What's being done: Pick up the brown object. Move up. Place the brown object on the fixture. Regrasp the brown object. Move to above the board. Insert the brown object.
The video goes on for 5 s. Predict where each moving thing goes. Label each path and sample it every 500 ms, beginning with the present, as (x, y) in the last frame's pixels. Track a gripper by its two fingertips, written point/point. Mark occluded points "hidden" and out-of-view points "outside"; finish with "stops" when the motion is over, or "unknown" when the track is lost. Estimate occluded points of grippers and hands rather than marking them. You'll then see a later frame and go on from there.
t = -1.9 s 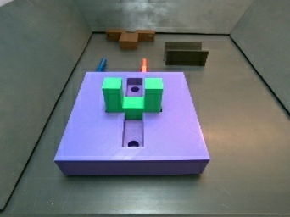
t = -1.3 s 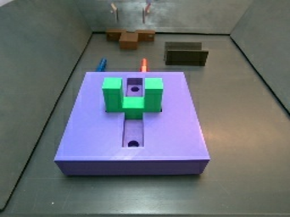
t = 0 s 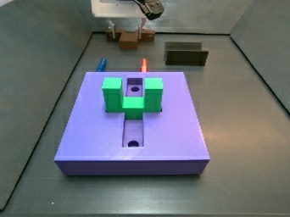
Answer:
brown T-shaped block: (130, 38) (130, 38) (130, 38) (130, 38) (129, 38) (128, 38) (125, 36) (123, 28) (126, 22) (135, 21) (147, 22)
gripper: (139, 37)/(115, 37) (138, 38)/(115, 37) (137, 44)/(114, 42) (137, 46)/(115, 45) (131, 46)/(121, 45) (131, 45)/(121, 45) (129, 42)/(119, 42) (128, 40)/(118, 40) (128, 29)/(117, 29) (140, 29)/(128, 29) (153, 30)/(140, 30)

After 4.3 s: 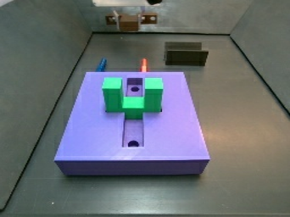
brown T-shaped block: (130, 21) (142, 21) (154, 22) (166, 24) (178, 28) (188, 33) (190, 43) stops
gripper: (135, 28)/(124, 28) (147, 31)/(135, 32) (161, 26)/(148, 27) (174, 26)/(161, 27) (187, 27)/(173, 28) (199, 31)/(185, 32) (200, 40)/(187, 42) (199, 43)/(185, 44) (199, 44)/(185, 45) (201, 44)/(188, 46) (201, 45)/(188, 46)

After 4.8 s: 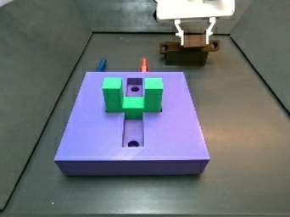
gripper: (201, 45)/(188, 46) (207, 46)/(183, 46) (213, 31)/(182, 30) (223, 20)/(190, 22) (235, 19)/(200, 21) (240, 17)/(203, 17) (240, 13)/(204, 11) (230, 16)/(197, 15) (225, 20)/(193, 19) (222, 27)/(192, 26) (213, 31)/(184, 30)

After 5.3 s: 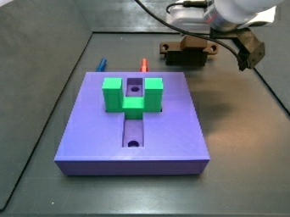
gripper: (211, 34)/(182, 33) (207, 39)/(179, 39) (204, 44)/(176, 44) (202, 46)/(175, 45) (195, 46)/(182, 46) (195, 44)/(183, 43) (196, 45)/(184, 44) (194, 46)/(182, 45) outside outside outside

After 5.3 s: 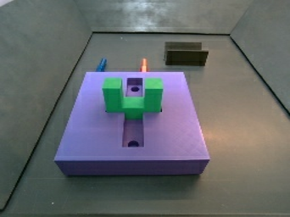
brown T-shaped block: hidden hidden hidden (141, 4) (141, 16) (140, 23) (141, 33) (148, 45) (148, 54) (137, 63) (134, 73)
gripper: outside outside outside outside outside outside (147, 15)/(135, 7) (149, 30)/(144, 21) (147, 39)/(146, 29) (136, 49)/(137, 38) (133, 60)/(134, 48)

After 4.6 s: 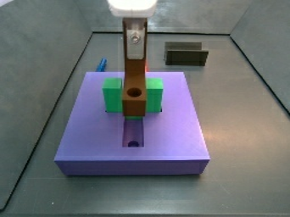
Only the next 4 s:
brown T-shaped block: (135, 65) (133, 75) (132, 86) (136, 93) (138, 96) (136, 99) (134, 101) (134, 105) (135, 110)
gripper: (135, 50)/(136, 40) (133, 62)/(134, 50) (132, 72)/(133, 60) (136, 79)/(136, 68) (138, 84)/(138, 73) (136, 86)/(137, 74) (134, 88)/(134, 76) (136, 90)/(137, 78) (136, 97)/(137, 84)

